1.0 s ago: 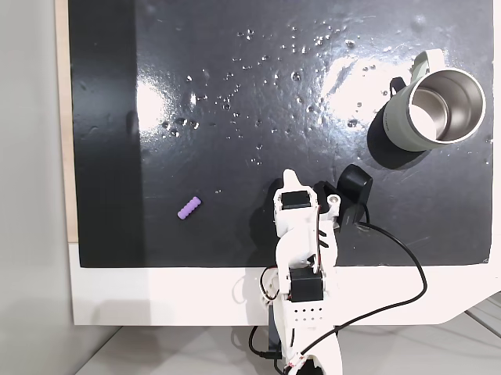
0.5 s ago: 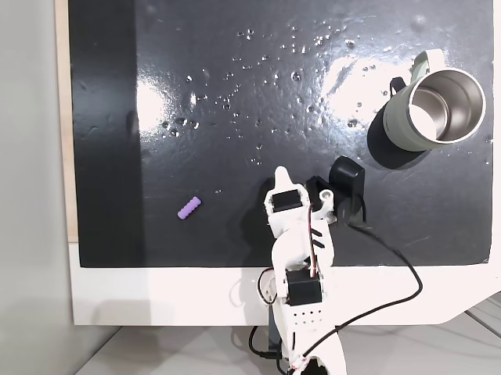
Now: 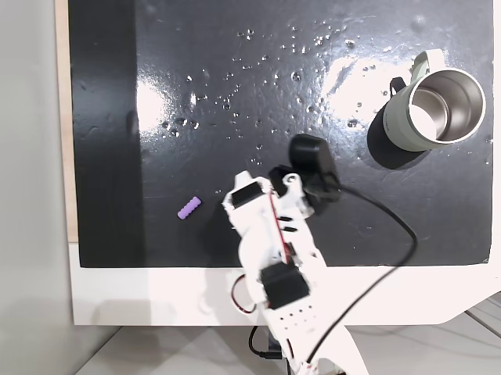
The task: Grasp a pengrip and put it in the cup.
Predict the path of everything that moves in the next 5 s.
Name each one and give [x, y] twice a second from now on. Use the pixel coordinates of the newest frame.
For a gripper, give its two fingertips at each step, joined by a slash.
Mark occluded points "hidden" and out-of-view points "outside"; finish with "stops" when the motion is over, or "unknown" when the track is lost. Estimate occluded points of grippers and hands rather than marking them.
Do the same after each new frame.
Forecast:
gripper: [246, 175]/[246, 175] [216, 185]/[216, 185] [204, 201]/[190, 182] [194, 210]/[177, 191] [190, 214]/[174, 199] [200, 215]/[187, 204] [198, 214]/[197, 213] [238, 176]/[238, 175] [362, 162]/[362, 161] [441, 124]/[441, 123] [454, 107]/[454, 98]

